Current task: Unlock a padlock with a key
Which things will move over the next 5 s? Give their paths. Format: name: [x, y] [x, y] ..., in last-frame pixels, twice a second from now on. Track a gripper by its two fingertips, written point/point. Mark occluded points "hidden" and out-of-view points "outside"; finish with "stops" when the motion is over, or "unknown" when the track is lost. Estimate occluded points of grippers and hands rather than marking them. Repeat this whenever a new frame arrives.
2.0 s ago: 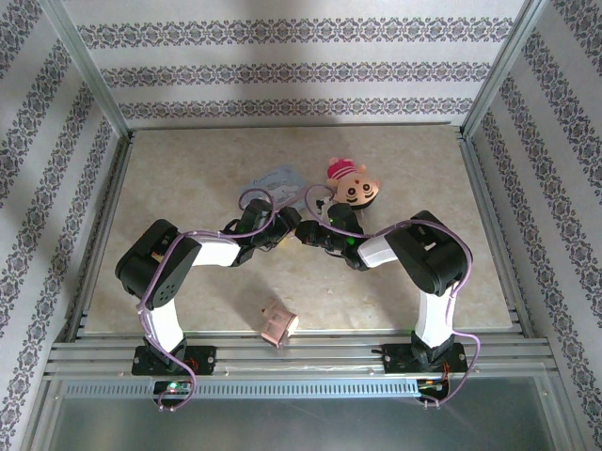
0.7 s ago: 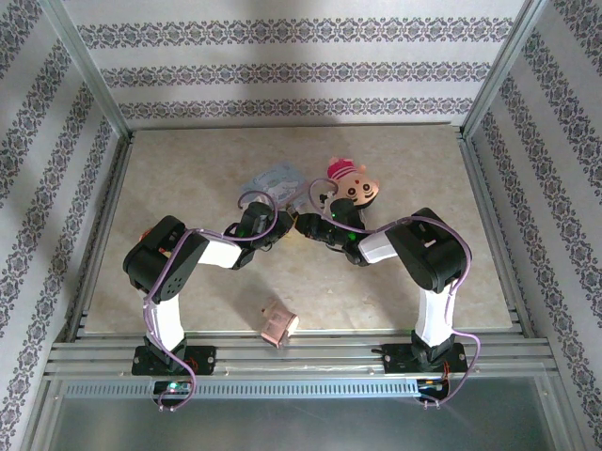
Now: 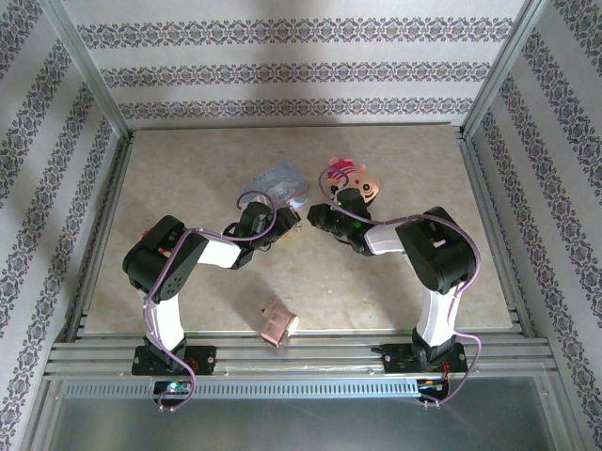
small black padlock: [294, 218] [294, 216] [294, 215] [294, 217] [291, 222] [286, 228] [284, 229] hidden hidden hidden [283, 229]
robot's left gripper: [284, 222]/[293, 214] [286, 220]/[294, 214] [290, 219]/[296, 214] [293, 217]/[295, 216] [289, 222]/[290, 222] [288, 231]/[289, 231] stops
robot's right gripper: [307, 210]/[308, 210] [303, 204]/[303, 204] [297, 208]/[297, 208] [296, 208]/[297, 208] [303, 215]/[306, 216] [294, 242]/[300, 241] [295, 239]/[301, 237] [289, 238]/[298, 235] [287, 238]/[295, 234] [288, 236]/[294, 233] [290, 233]/[291, 232]

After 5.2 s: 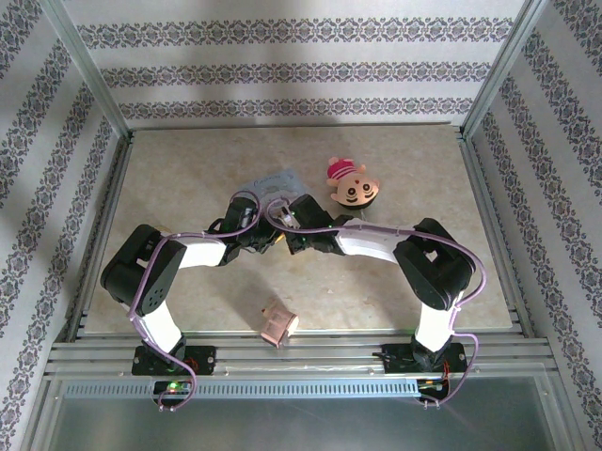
robot's left gripper: [287, 229]/[287, 229] [287, 229]/[287, 229] [285, 228]/[286, 228] [283, 230]/[287, 224] [282, 237]/[293, 219] [270, 238]/[286, 218] [245, 225]/[265, 208] [233, 214]/[256, 198] [228, 207]/[255, 194] [228, 210]/[255, 200] [233, 208]/[253, 202]
robot's right gripper: [290, 233]/[290, 233] [290, 232]/[290, 232] [289, 231]/[289, 231] [288, 229]/[288, 229] [289, 226]/[290, 226] [291, 227]/[294, 228] [291, 221]/[298, 223] [282, 216]/[291, 217] [284, 222]/[293, 222] [282, 221]/[290, 222] [284, 222]/[285, 222]

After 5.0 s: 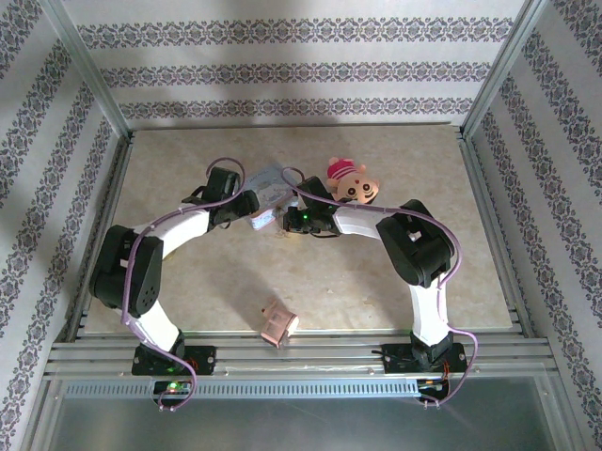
robot's left gripper: [233, 208]/[253, 201] [232, 216]/[251, 208] [232, 216]/[251, 208] [232, 216]/[251, 208] [232, 216]/[251, 208] [232, 217]/[251, 209] [232, 218]/[251, 210] stops

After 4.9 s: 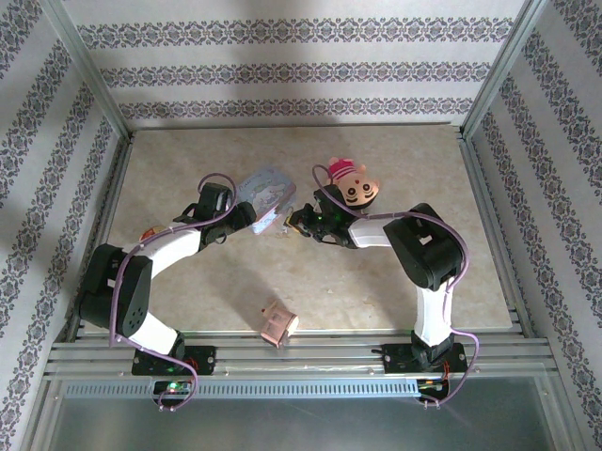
light blue tin box: [266, 198] [266, 198] [266, 198] [267, 198] [271, 195] [277, 191] [279, 189] stops
small black padlock: [288, 219] [289, 220] [292, 222] [296, 228] [298, 237] [299, 242] [302, 244] [306, 246] [315, 242] [323, 241] [322, 242]
small silver key: [284, 229] [286, 230] [289, 233] [293, 239] [297, 249] [298, 255] [301, 257] [306, 257] [316, 251] [325, 250] [324, 251]
robot's left gripper: [232, 221]/[251, 212] [229, 221]/[254, 209] [228, 218]/[253, 204] [233, 212]/[251, 201] [238, 198]/[249, 191] [245, 180]/[254, 174] [250, 172]/[262, 164] [233, 181]/[251, 166] [227, 190]/[245, 174] [222, 196]/[240, 179] [221, 199]/[239, 182]
robot's right gripper: [288, 219]/[289, 220] [289, 220]/[290, 220] [292, 220]/[292, 220] [296, 228]/[297, 228] [299, 239]/[299, 239] [300, 245]/[301, 245] [300, 247]/[301, 247] [307, 244]/[307, 244] [318, 241]/[318, 241] [325, 240]/[329, 239] [319, 243]/[326, 241]

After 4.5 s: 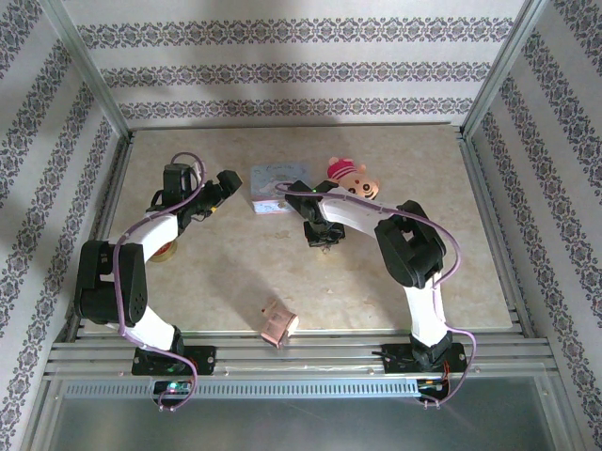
robot's left gripper: [222, 196]/[240, 179] [221, 199]/[239, 182] [219, 198]/[236, 180] [213, 195]/[229, 177] [181, 205]/[204, 189] [161, 235]/[189, 222] [165, 223]/[197, 218] [181, 213]/[212, 213] [189, 207]/[218, 211] stops
robot's right gripper: [326, 240]/[329, 239] [319, 243]/[326, 241] [310, 240]/[318, 239] [305, 238]/[316, 237] [331, 226]/[348, 225] [362, 217]/[399, 222] [377, 209]/[414, 211] [389, 214]/[426, 215] [393, 219]/[429, 220] [389, 216]/[423, 215] [396, 205]/[429, 207]

